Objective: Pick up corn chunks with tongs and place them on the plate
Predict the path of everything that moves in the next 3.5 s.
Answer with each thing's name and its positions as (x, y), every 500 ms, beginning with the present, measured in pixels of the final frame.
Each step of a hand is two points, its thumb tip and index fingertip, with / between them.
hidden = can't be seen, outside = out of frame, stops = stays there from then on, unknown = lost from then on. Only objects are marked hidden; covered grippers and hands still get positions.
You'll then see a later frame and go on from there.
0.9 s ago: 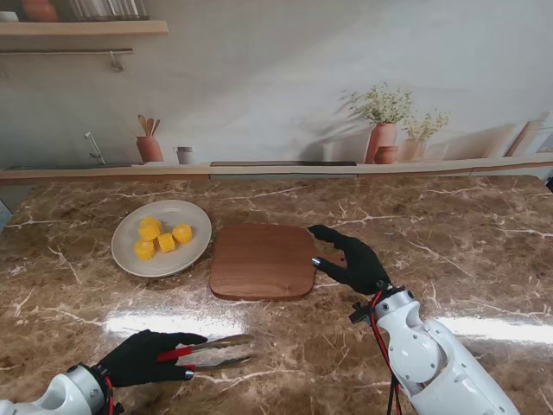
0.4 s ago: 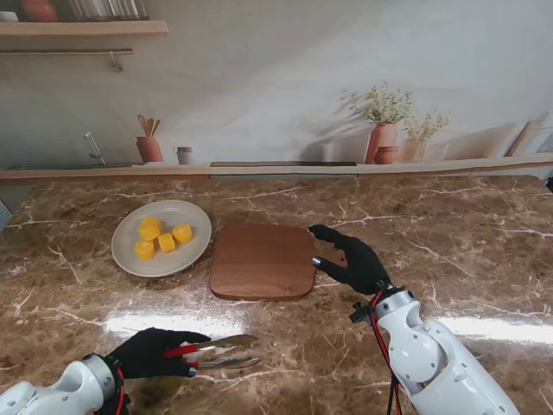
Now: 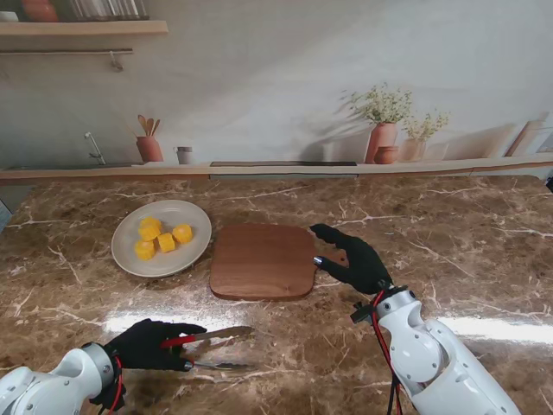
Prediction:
left black-gloved robot hand: (191, 365)/(206, 330) (183, 360)/(197, 329) (181, 338)/(190, 303) (225, 289)/(222, 246) (248, 261)/(245, 221) (248, 261)/(246, 222) (245, 261)/(244, 225) (244, 264)/(242, 227)

